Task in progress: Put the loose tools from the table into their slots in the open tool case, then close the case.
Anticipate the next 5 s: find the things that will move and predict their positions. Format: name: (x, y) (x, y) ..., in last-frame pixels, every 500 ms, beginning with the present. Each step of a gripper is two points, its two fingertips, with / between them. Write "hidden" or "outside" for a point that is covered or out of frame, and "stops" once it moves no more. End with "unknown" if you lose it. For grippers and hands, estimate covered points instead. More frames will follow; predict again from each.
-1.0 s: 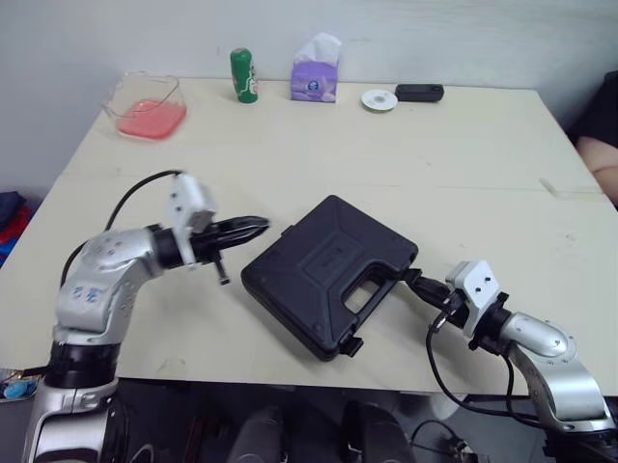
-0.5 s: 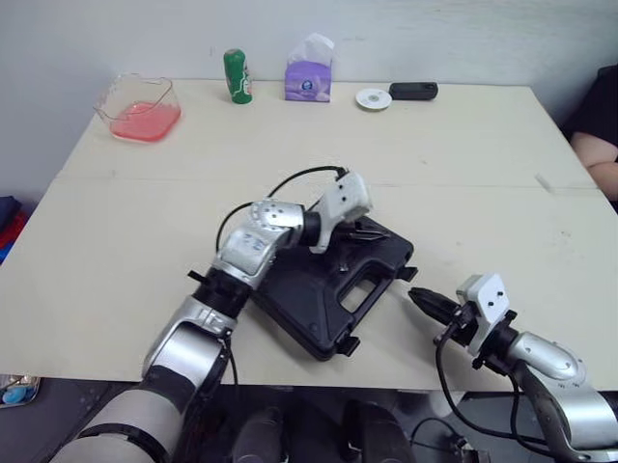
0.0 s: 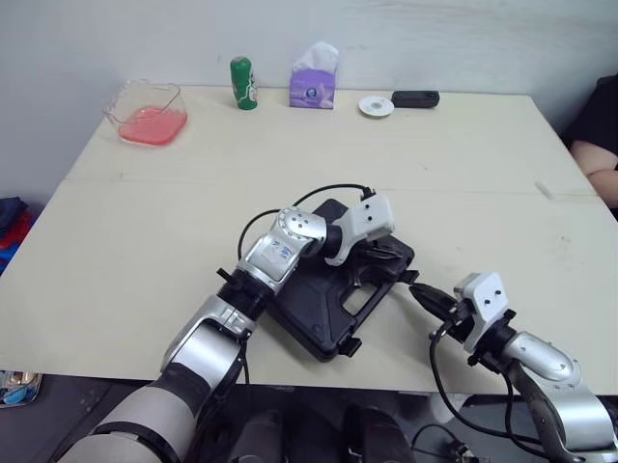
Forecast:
black plastic tool case: (324, 277) (318, 284) (312, 285) (309, 285) (304, 287) (318, 283) (323, 279) (322, 279) (318, 281) (316, 282) (312, 282)
left gripper: (402, 254)/(400, 258) (389, 257)/(387, 260) (374, 254)/(372, 258) (370, 254)/(368, 258) (365, 255)/(363, 258) (377, 248)/(376, 252) (345, 295)/(343, 301) (334, 312)/(333, 317) (326, 323)/(324, 328) (323, 323)/(321, 328) (320, 323)/(318, 328)
right gripper: (411, 284)/(408, 287) (408, 273)/(406, 277) (396, 272)/(393, 276) (390, 269)/(387, 273) (381, 274)/(379, 278) (408, 287)/(405, 291) (398, 317)/(395, 323) (369, 346)/(367, 352) (349, 361)/(348, 367) (339, 350)/(338, 356) (335, 348)/(334, 355)

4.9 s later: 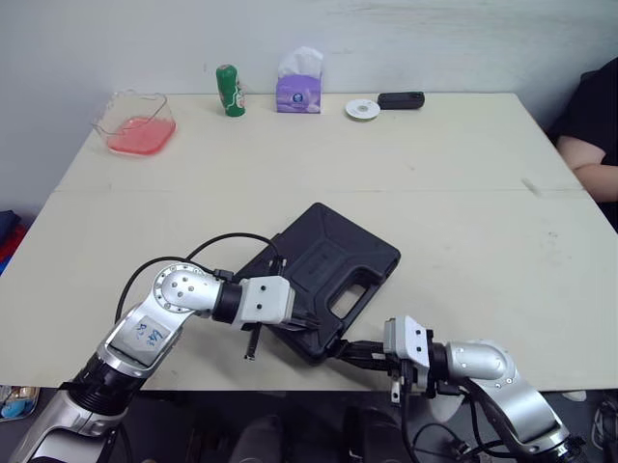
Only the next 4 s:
left gripper: (321, 323)/(319, 328) (319, 324)/(317, 329) (318, 324)/(316, 329) (317, 325)/(315, 330) (317, 325)/(315, 329) (316, 323)/(314, 328) (276, 310)/(280, 320) (182, 279)/(199, 304) (106, 254)/(135, 290)
right gripper: (334, 347)/(333, 354) (338, 352)/(337, 359) (341, 357)/(341, 364) (345, 362)/(345, 368) (337, 357)/(337, 364) (332, 350)/(332, 357) (365, 325)/(361, 339) (454, 266)/(439, 300) (525, 219)/(501, 269)

